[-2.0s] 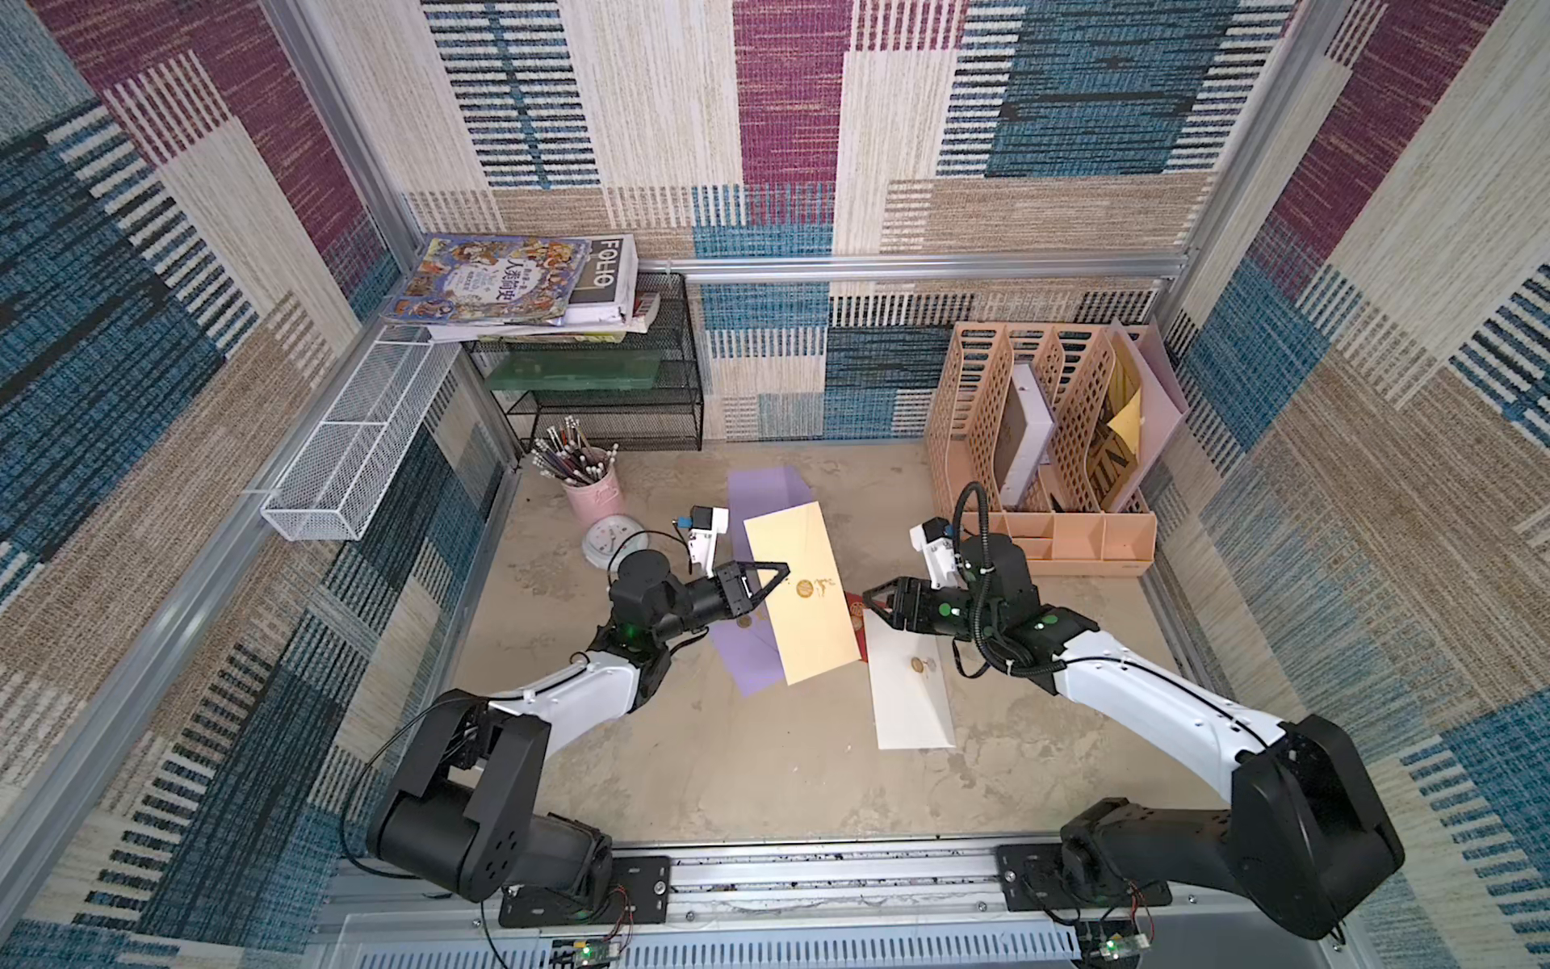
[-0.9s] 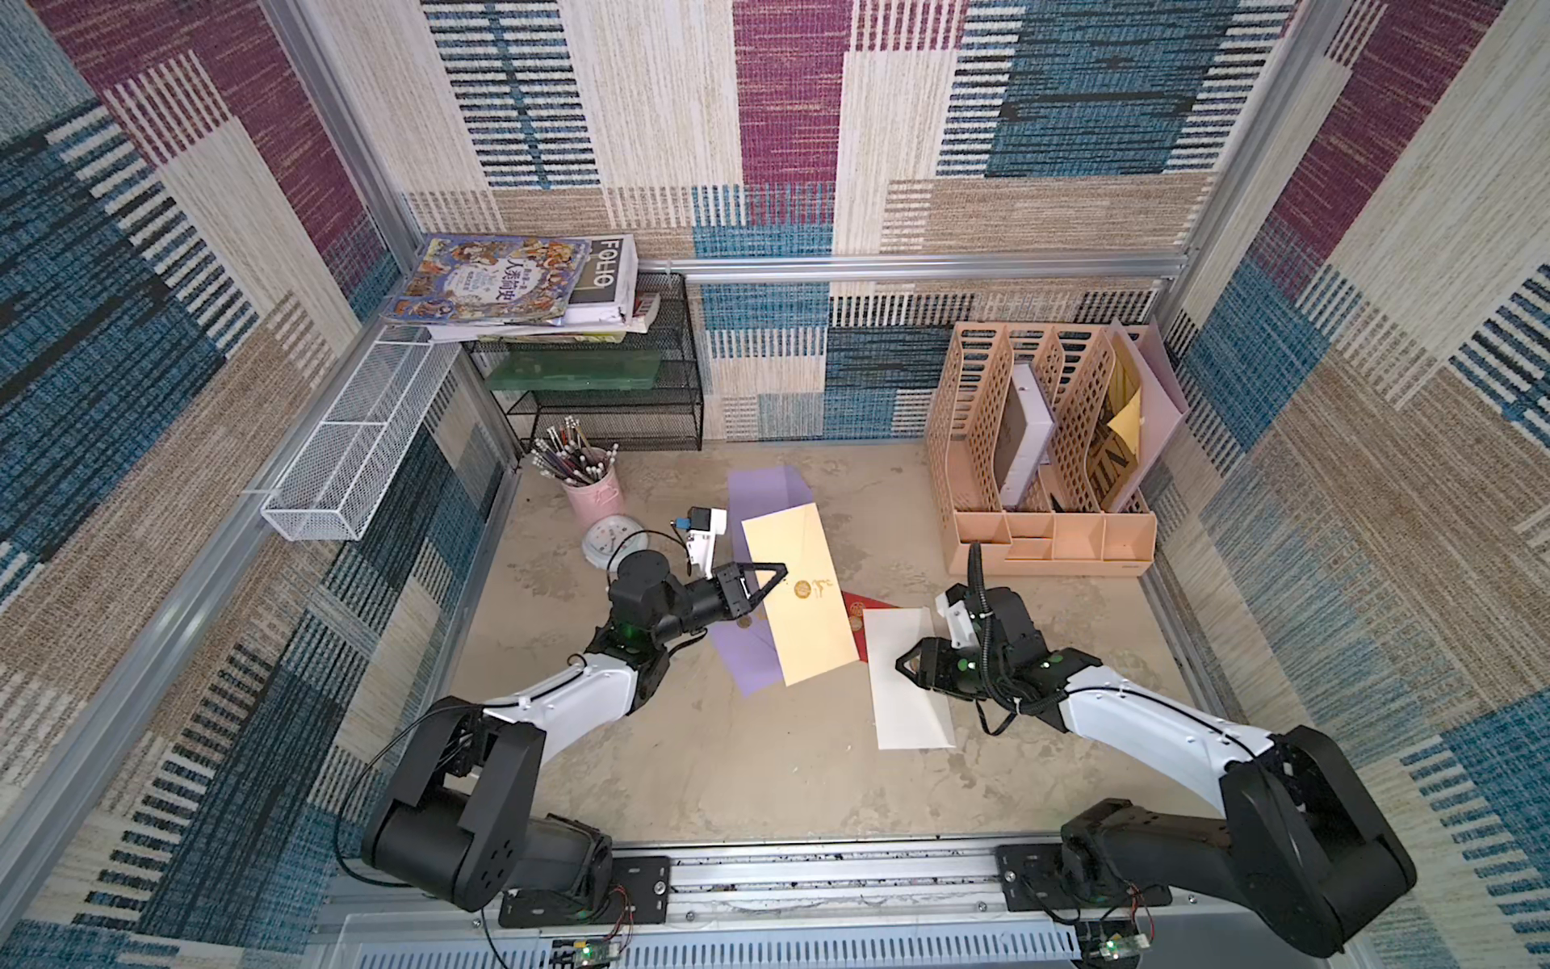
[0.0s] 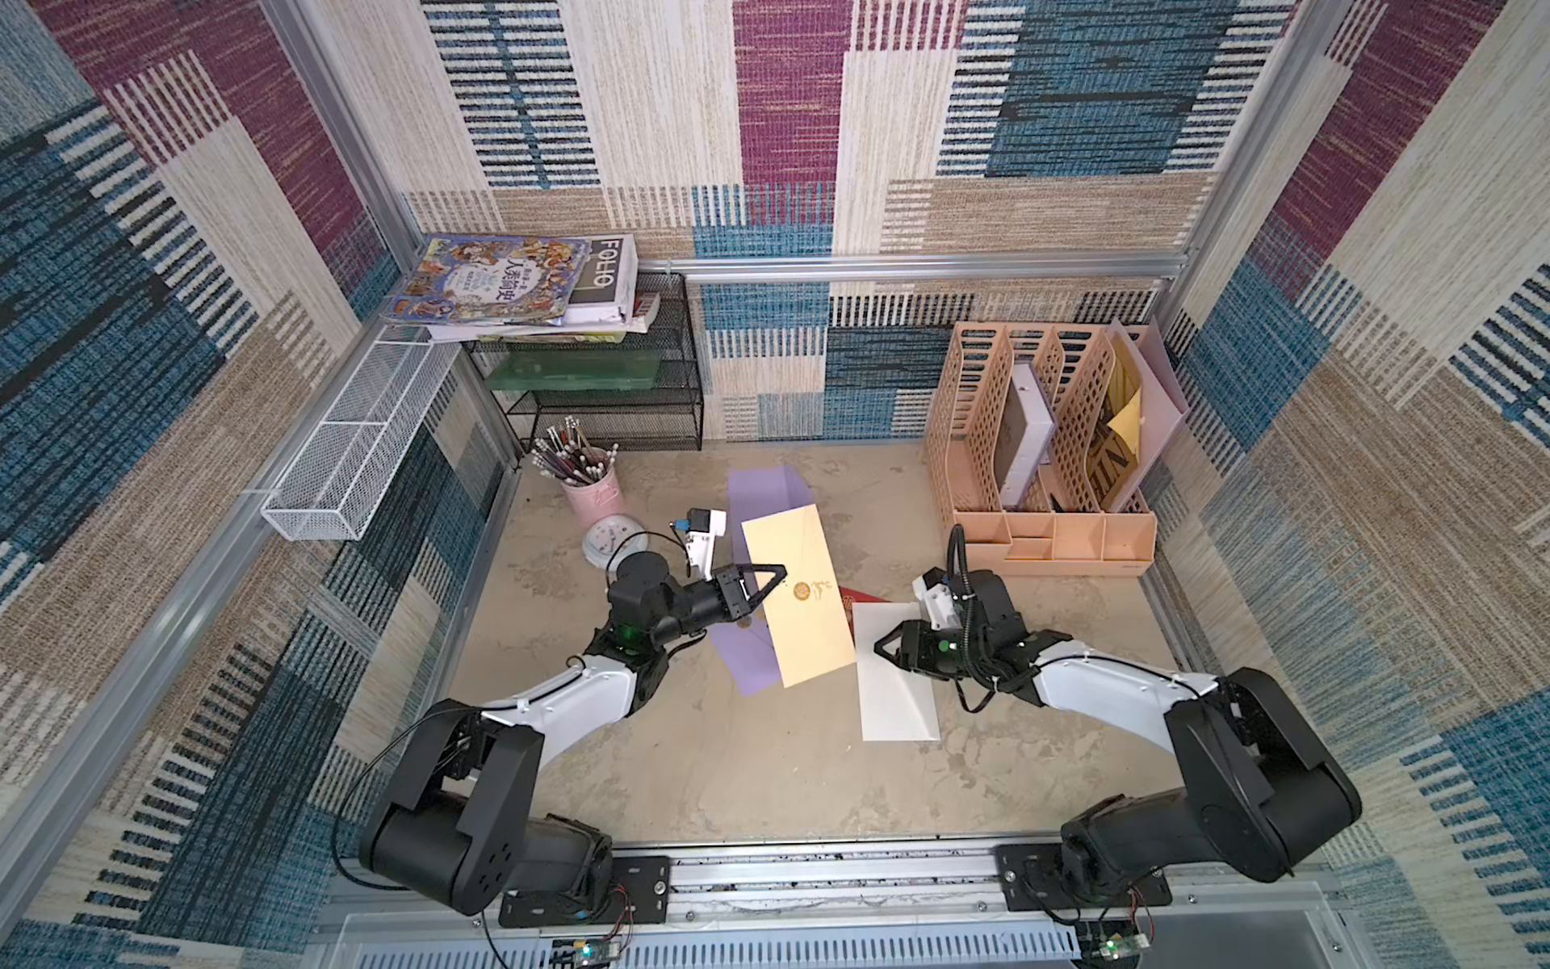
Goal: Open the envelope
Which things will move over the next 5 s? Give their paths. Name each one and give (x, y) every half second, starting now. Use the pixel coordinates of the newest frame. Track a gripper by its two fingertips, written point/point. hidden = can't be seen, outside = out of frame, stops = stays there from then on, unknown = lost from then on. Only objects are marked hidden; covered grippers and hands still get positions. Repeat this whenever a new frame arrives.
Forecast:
robot's right gripper: (875, 648)/(895, 654) (873, 660)/(892, 667) (864, 653)/(883, 659) (862, 660)/(880, 665) (859, 653)/(877, 657) (850, 666)/(866, 670) (852, 660)/(870, 665) (851, 659)/(869, 664) (847, 662)/(865, 666) (846, 608)/(869, 609) (826, 573)/(861, 566)

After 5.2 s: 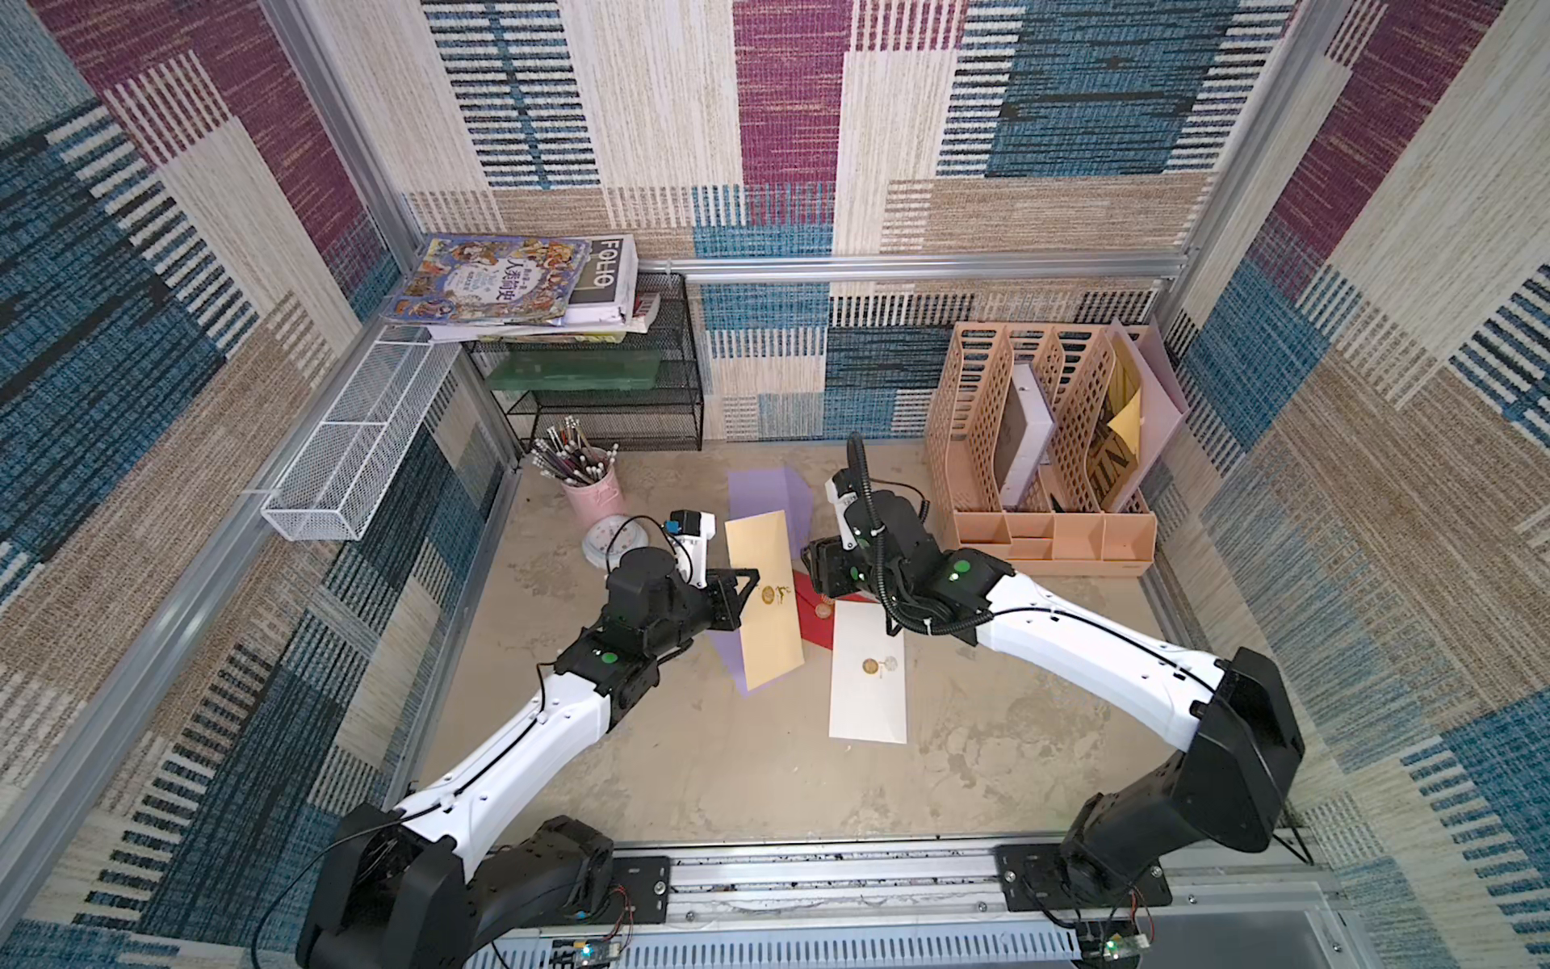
tan envelope: (765, 601) (757, 604) (748, 608) (731, 604) (723, 600) (722, 596) (730, 582) (722, 547) (741, 568) stops
robot's left gripper: (757, 573)/(758, 573) (749, 577)/(751, 577) (741, 573)/(744, 574) (729, 571)/(732, 572) (726, 570)/(728, 571) (728, 561)/(730, 562) (726, 552)/(727, 552) (716, 525)/(718, 525) (733, 540)/(735, 540) stops
robot's right gripper: (803, 553)/(840, 545) (761, 542)/(798, 531) (737, 542)/(774, 531) (741, 546)/(779, 535) (746, 543)/(784, 534) (725, 519)/(763, 517) (724, 529)/(760, 529) (791, 619)/(827, 607) (765, 598)/(801, 578) (751, 595)/(788, 573) (753, 587)/(792, 567)

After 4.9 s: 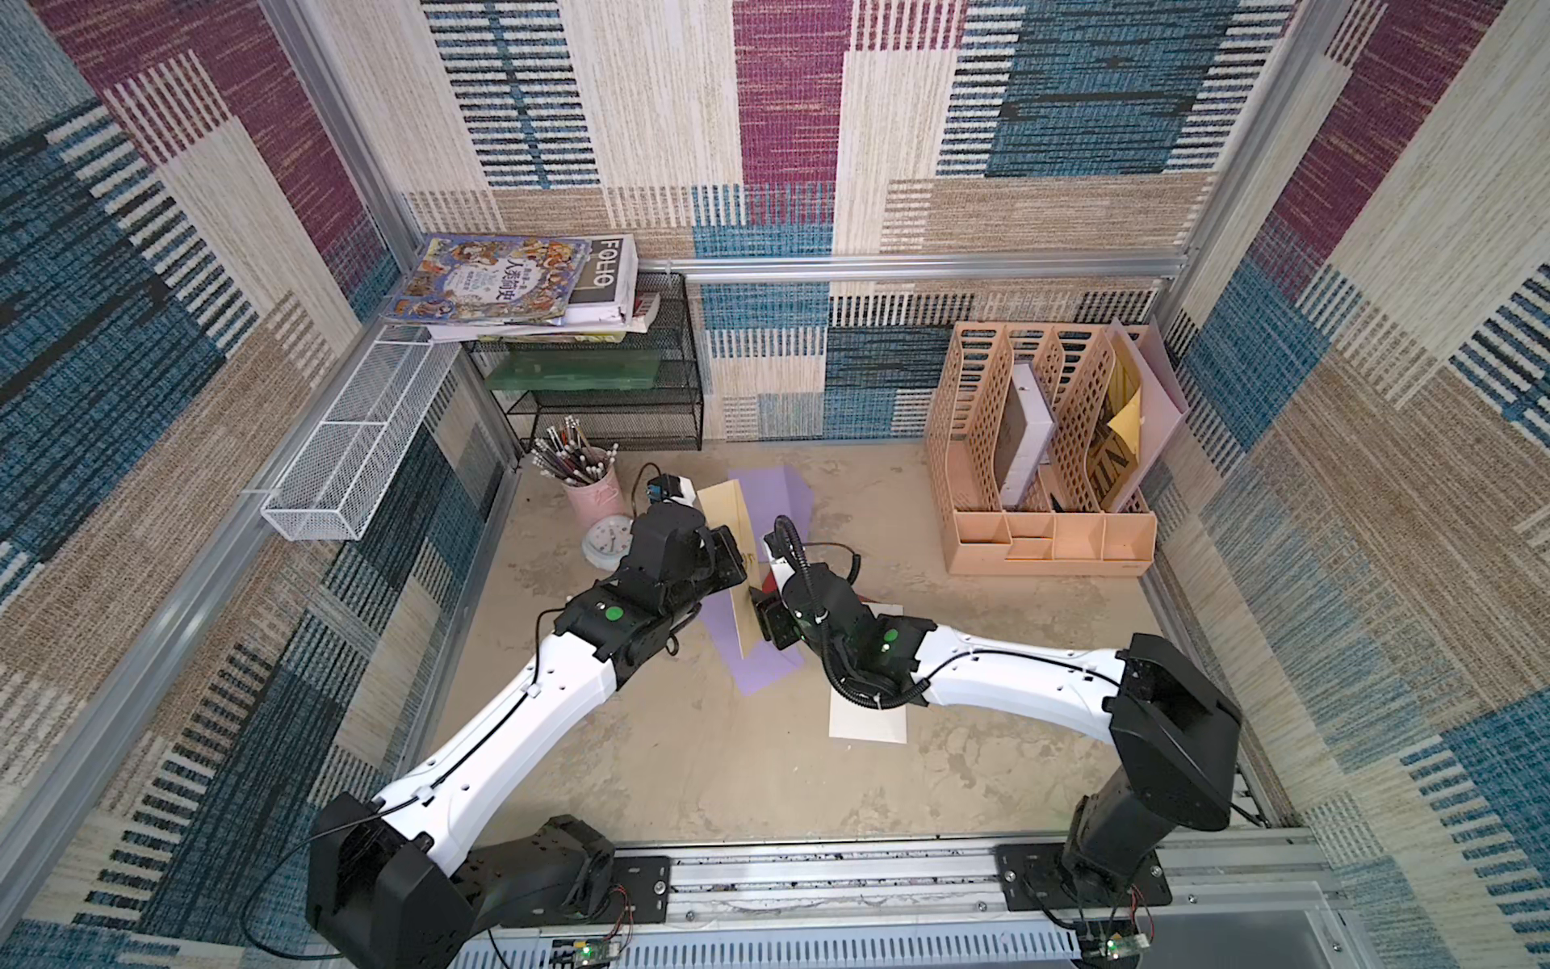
robot's right gripper: (753, 589)/(792, 569) (759, 583)/(799, 565) (758, 577)/(790, 561) (757, 604)/(798, 579) (763, 602)/(804, 579) (768, 578)/(810, 558) (767, 574)/(809, 553) (782, 588)/(828, 562) (784, 596)/(826, 564) (781, 580)/(823, 550) (785, 563)/(828, 535)

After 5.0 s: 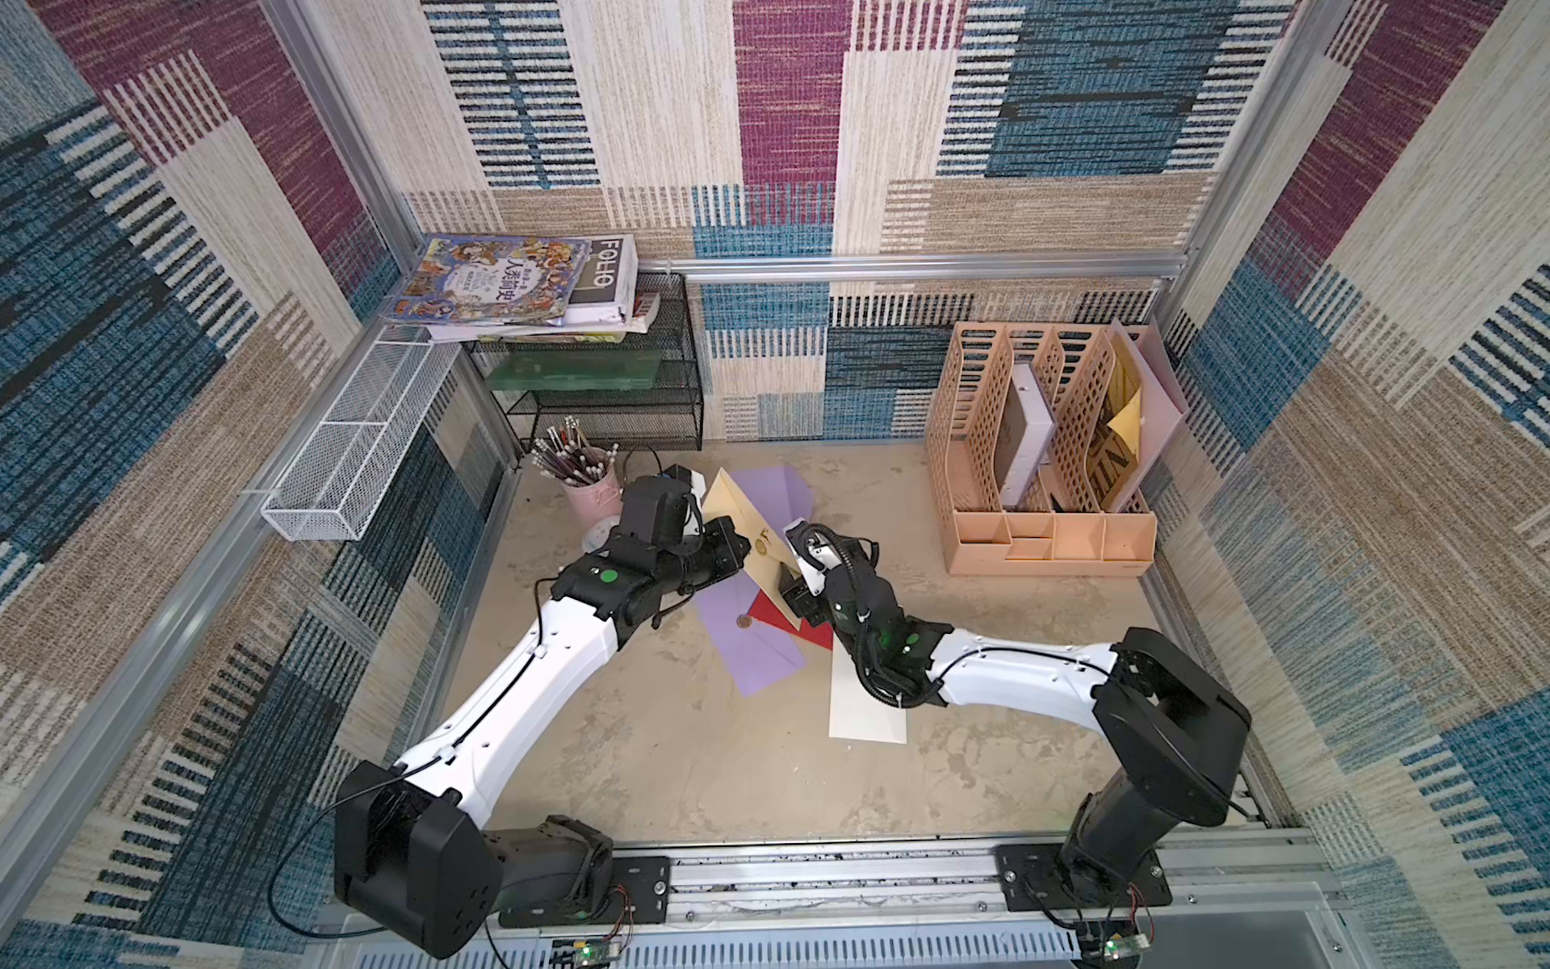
robot's right gripper: (785, 563)/(828, 535) (776, 557)/(819, 528) (776, 551)/(809, 528) (781, 550)/(799, 536) (782, 551)/(794, 541) (788, 548)/(789, 548) (791, 548)/(791, 547) (793, 542)/(794, 542) (775, 582)/(808, 553) (764, 568)/(799, 540) (776, 538)/(789, 529)

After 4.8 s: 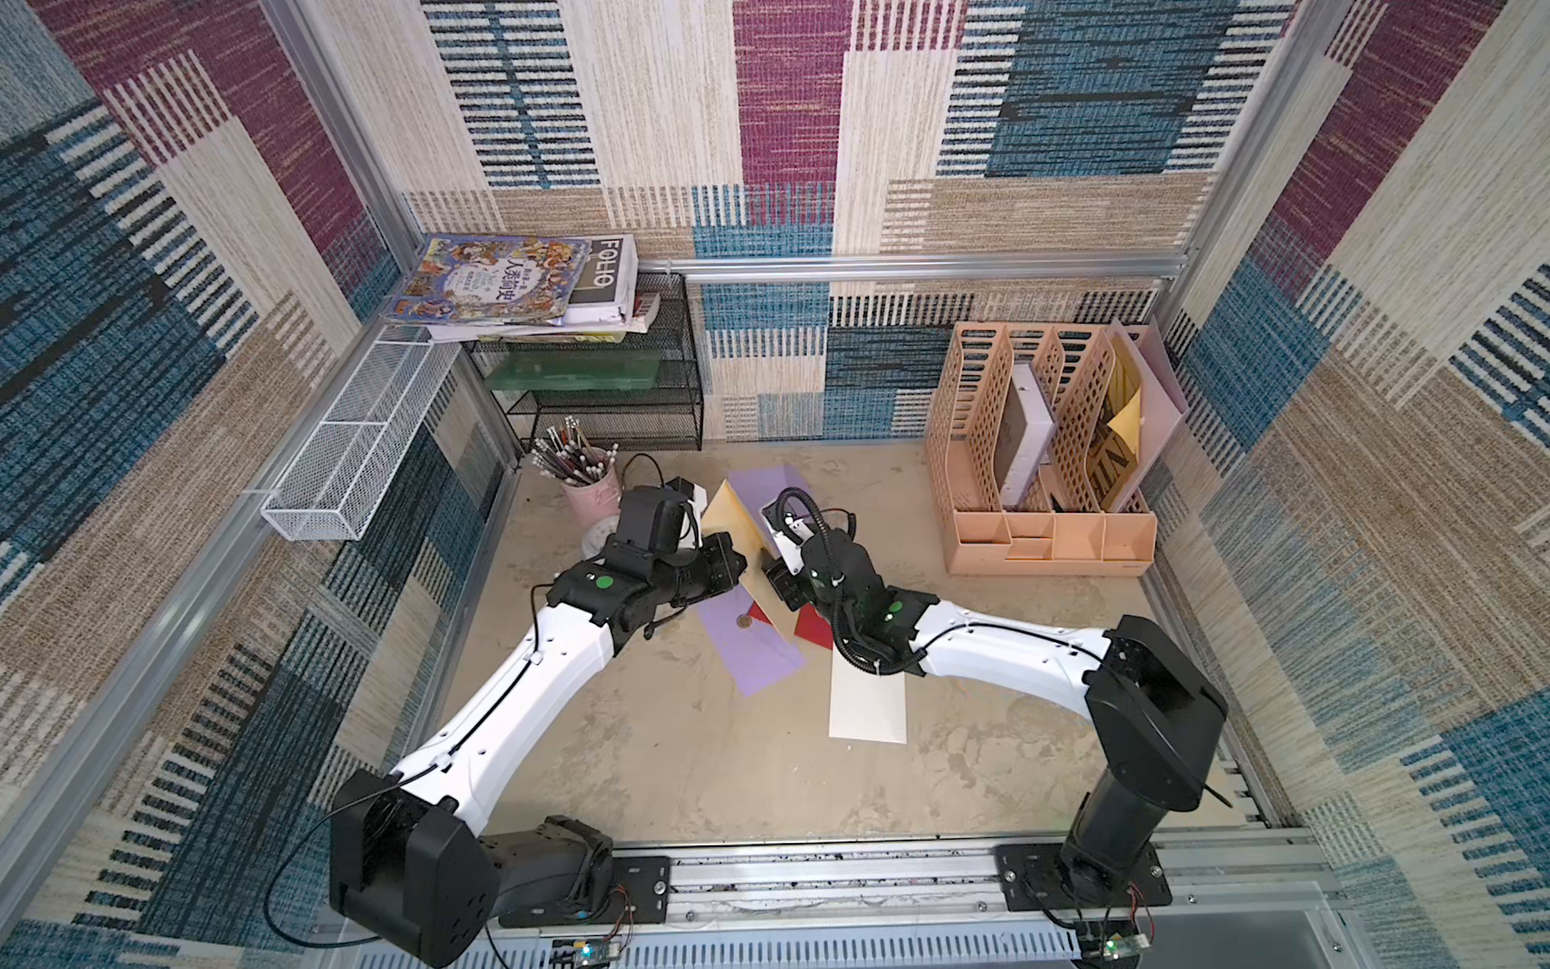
tan envelope: (751, 560) (758, 559) (760, 558) (756, 572) (749, 596) (758, 584) (799, 513) (849, 464) (857, 492) (859, 520) (858, 526)
robot's left gripper: (744, 562)/(746, 561) (746, 565)/(748, 564) (729, 564)/(737, 561) (711, 567)/(744, 554) (718, 560)/(749, 547) (704, 551)/(737, 537) (666, 543)/(705, 530) (658, 549)/(701, 537) stops
robot's right gripper: (764, 550)/(797, 527) (784, 531)/(785, 531) (793, 542)/(794, 541) (777, 571)/(778, 571) (762, 589)/(762, 588) (773, 577)/(773, 576) (839, 508)/(840, 508) (877, 450)/(877, 450) (885, 481)/(885, 481) (890, 504)/(892, 504) (879, 509)/(902, 511)

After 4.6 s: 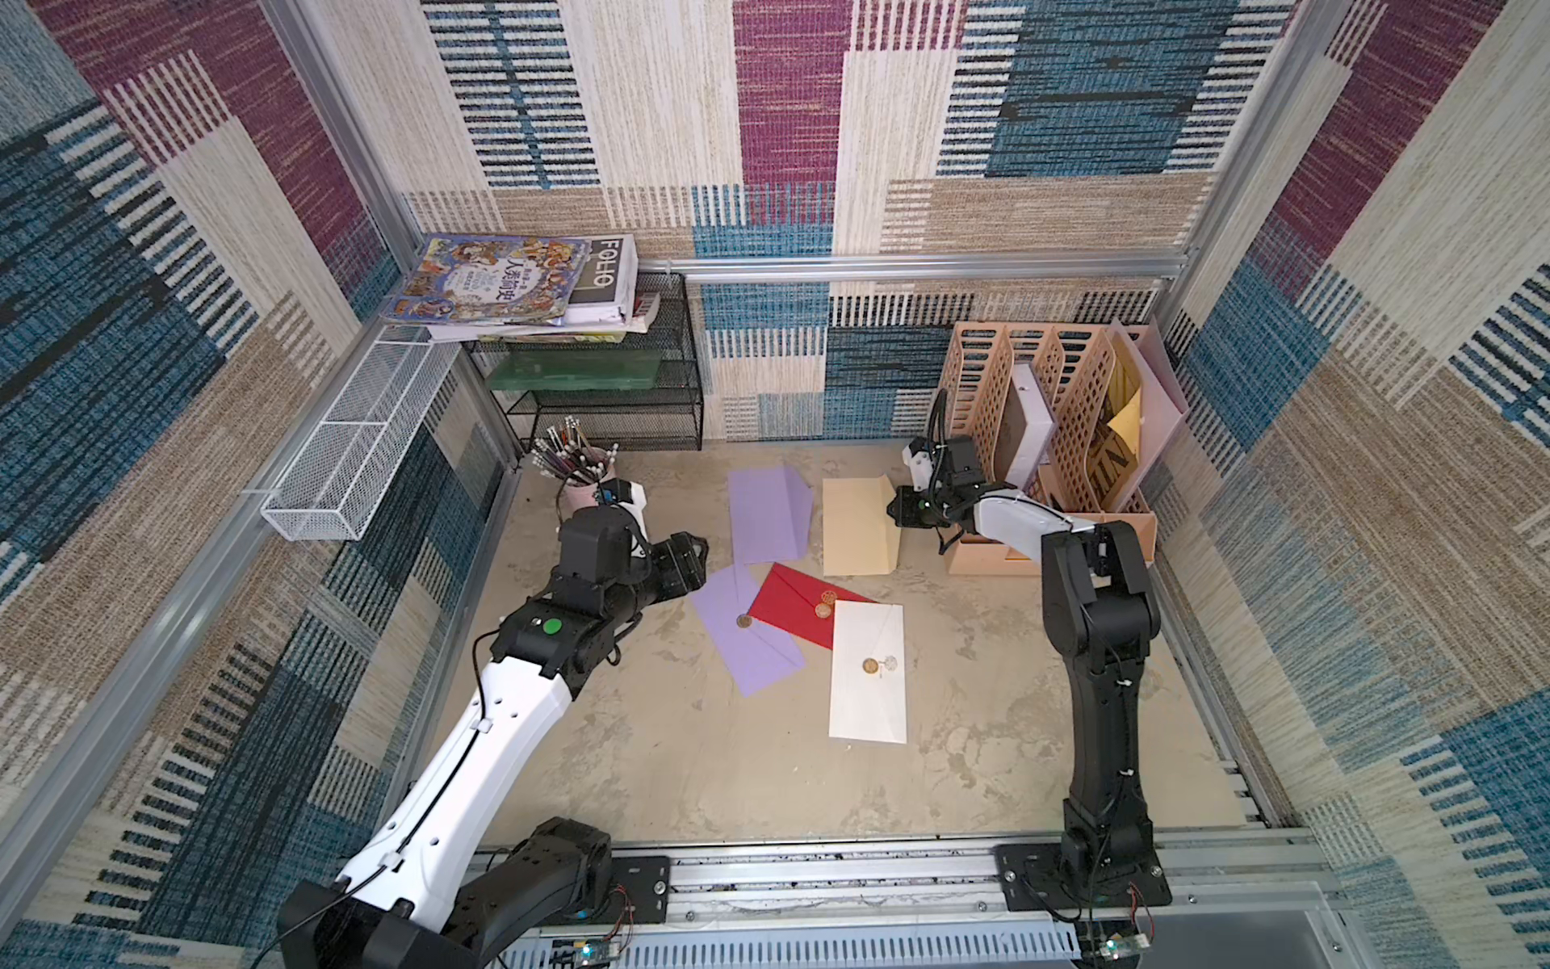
robot's left gripper: (661, 556)/(705, 543) (662, 558)/(706, 545) (667, 562)/(710, 548) (726, 593)/(758, 581) (787, 615)/(813, 605) (812, 632)/(836, 620) (816, 640)/(839, 627) (824, 652)/(848, 640) (830, 651)/(851, 639) (847, 639)/(859, 632) (852, 640)/(852, 640)
robot's right gripper: (887, 508)/(892, 509) (879, 507)/(903, 509) (880, 474)/(908, 475) (878, 522)/(909, 520) (904, 641)/(909, 641) (884, 668)/(885, 668) (890, 664)/(893, 664) (893, 673)/(896, 673) (888, 668)/(891, 668) stops

